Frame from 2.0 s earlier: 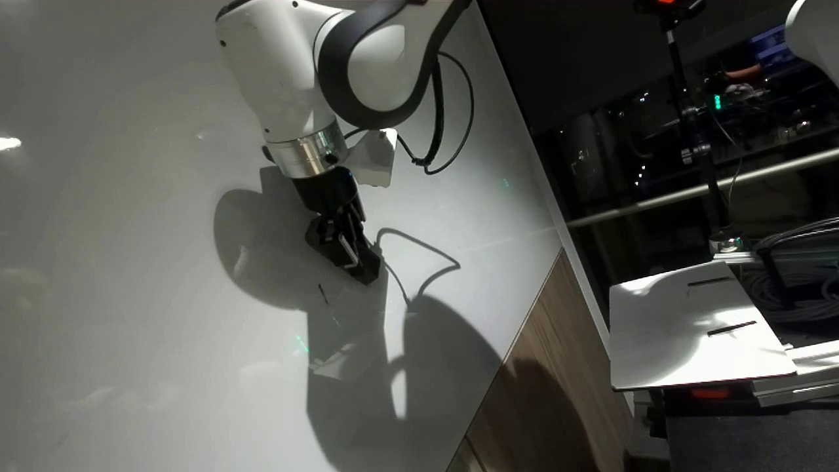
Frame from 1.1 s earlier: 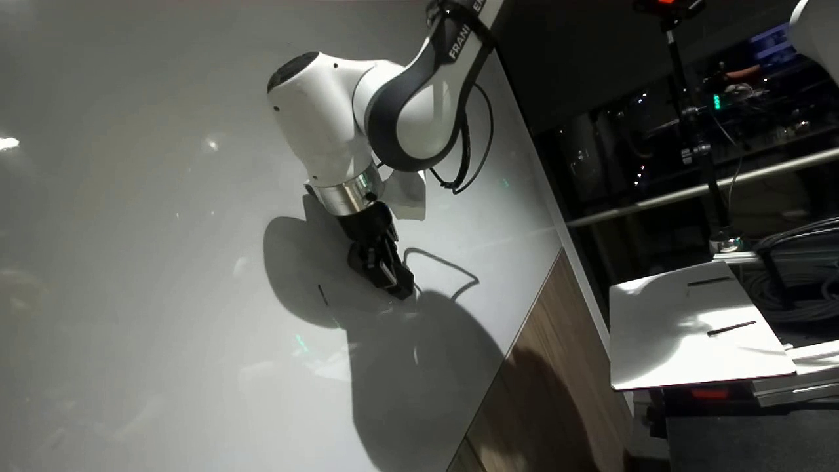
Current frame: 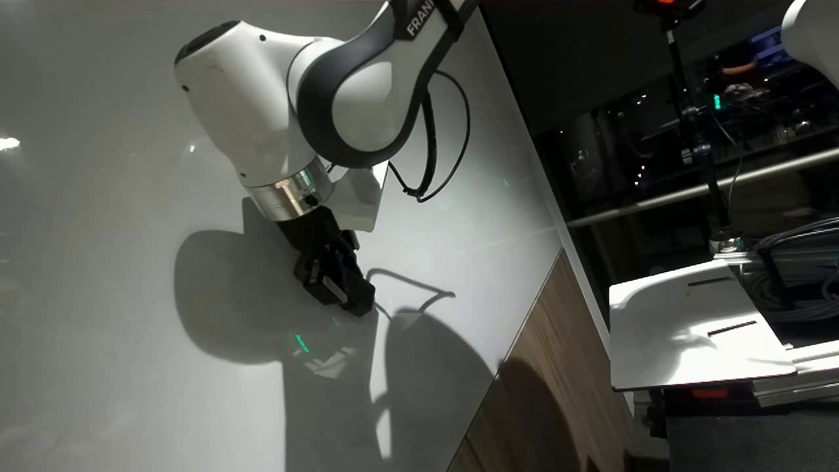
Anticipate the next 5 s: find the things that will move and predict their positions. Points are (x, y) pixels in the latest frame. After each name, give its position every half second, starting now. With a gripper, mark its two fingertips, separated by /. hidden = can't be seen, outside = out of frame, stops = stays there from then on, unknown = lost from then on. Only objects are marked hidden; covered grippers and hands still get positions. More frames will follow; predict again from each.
dark whiteboard eraser: (336, 286) (310, 303) (309, 303) (320, 285) (351, 244) (378, 235) (373, 249) (360, 266) (348, 256) (336, 244) (326, 233)
gripper: (356, 278)/(351, 304) (330, 295)/(323, 324) (328, 293)/(323, 323) (337, 276)/(333, 304) (368, 237)/(365, 261) (396, 226)/(393, 248) (390, 250)/(387, 273) (376, 260)/(373, 285) (383, 259)/(382, 284) (370, 247)/(368, 272) (344, 222)/(338, 248)

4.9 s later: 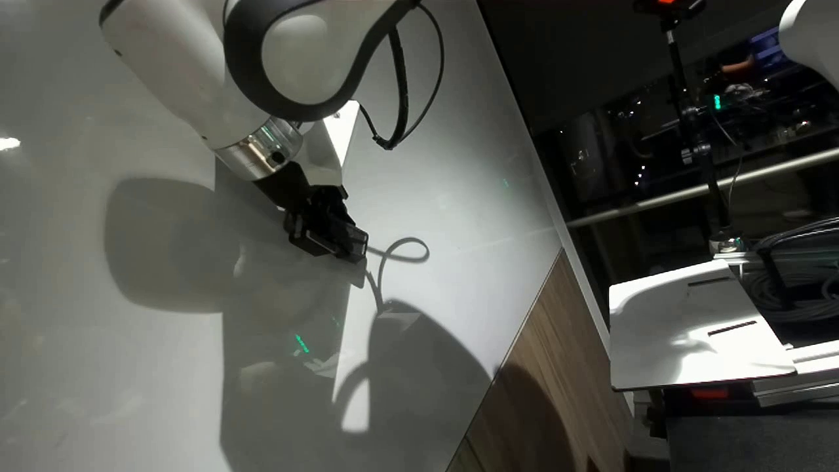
dark whiteboard eraser: (328, 235) (321, 228) (322, 227) (335, 229) (344, 232) (343, 234) (342, 237) (354, 253) (383, 287) (415, 284) (470, 251)
gripper: (349, 228)/(344, 253) (341, 220)/(335, 245) (343, 220)/(337, 245) (355, 225)/(346, 248) (365, 232)/(353, 253) (364, 232)/(352, 254) (363, 233)/(350, 255) (374, 248)/(361, 270) (404, 283)/(393, 306) (434, 302)/(428, 325) (480, 223)/(477, 240)

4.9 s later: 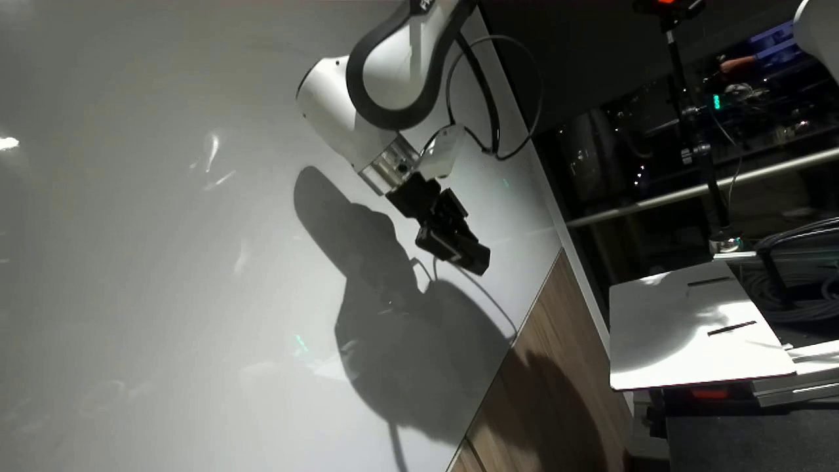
dark whiteboard eraser: (454, 249) (513, 256) (569, 272) (611, 297) (618, 302) (625, 307) (625, 315) (625, 322) stops
gripper: (472, 248)/(469, 267) (518, 225)/(517, 239) (592, 266)/(596, 282) (629, 285)/(635, 302) (639, 289)/(644, 306) (643, 292)/(648, 309) (642, 291)/(648, 311) (636, 285)/(644, 314) (604, 277)/(613, 306) (549, 231)/(553, 254) (526, 181)/(527, 197)

